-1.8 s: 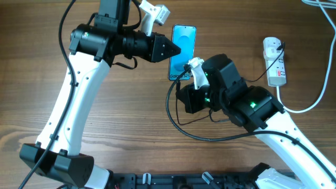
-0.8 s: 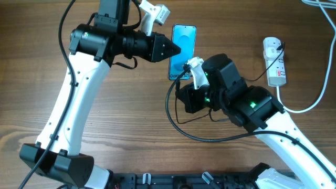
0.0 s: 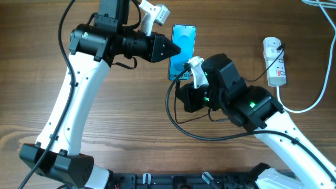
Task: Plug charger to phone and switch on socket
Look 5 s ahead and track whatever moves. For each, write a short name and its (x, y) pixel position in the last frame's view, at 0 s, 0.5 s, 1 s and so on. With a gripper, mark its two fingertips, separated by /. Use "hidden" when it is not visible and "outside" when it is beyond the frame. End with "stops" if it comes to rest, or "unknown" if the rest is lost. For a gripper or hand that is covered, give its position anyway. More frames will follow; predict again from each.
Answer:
blue-screen Galaxy smartphone: (182, 53) (182, 52) (182, 52) (181, 52) (181, 53) (181, 54) (181, 54) (180, 53) (179, 52) (178, 53) (174, 58)
robot's left gripper: (178, 50)/(178, 50) (178, 50)/(178, 50) (178, 50)/(178, 50) (177, 51)/(178, 51) (177, 53)/(177, 53) (176, 56)/(176, 56) (177, 52)/(177, 52) (176, 51)/(177, 51) (175, 50)/(175, 50) (175, 50)/(175, 50) (171, 53)/(171, 53)
robot's right gripper: (177, 93)/(177, 93) (176, 92)/(176, 92) (176, 92)/(176, 92) (175, 92)/(176, 92) (177, 93)/(178, 93) (180, 80)/(181, 80) (178, 95)/(182, 94) (177, 93)/(178, 93) (176, 92)/(177, 91) (176, 90)/(176, 90) (174, 90)/(188, 87)

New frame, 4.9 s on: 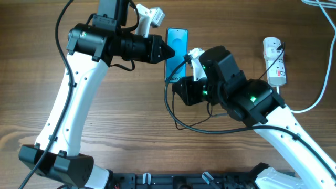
blue-screen Galaxy smartphone: (176, 56) (169, 67) (169, 72) (169, 77) (167, 80) stops
black charger cable plug: (174, 88) (167, 95) (168, 97) (168, 99) (167, 101) stops
robot's left gripper: (172, 53)/(172, 53) (167, 65)/(167, 65) (168, 72)/(169, 72) (168, 76)/(168, 76) (160, 79)/(165, 78) (147, 83)/(161, 81) (118, 45)/(146, 39) stops
robot's right gripper: (175, 87)/(182, 86) (174, 96)/(200, 92) (176, 98)/(203, 94) (175, 99)/(201, 96) (176, 99)/(203, 97) (199, 89)/(228, 92) (297, 38)/(319, 59) (298, 49)/(317, 68) (288, 56)/(305, 73) (283, 60)/(300, 77) (282, 61)/(298, 77)

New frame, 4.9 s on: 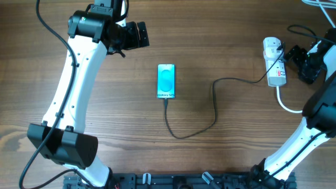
robot's right gripper: (282, 61)/(298, 77) (279, 61)/(296, 77) (283, 62)/(301, 79) (258, 74)/(288, 85) (241, 106)/(270, 117) (240, 100)/(270, 110) (237, 88)/(268, 82) (239, 98)/(270, 92) stops

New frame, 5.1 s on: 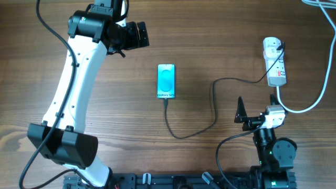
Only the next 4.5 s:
robot's left gripper: (118, 46)/(146, 40) (115, 68)/(142, 63) (119, 81)/(145, 86) (101, 93)/(128, 96) (94, 95)/(121, 97) (92, 100)/(119, 101) (88, 100)/(117, 101) stops

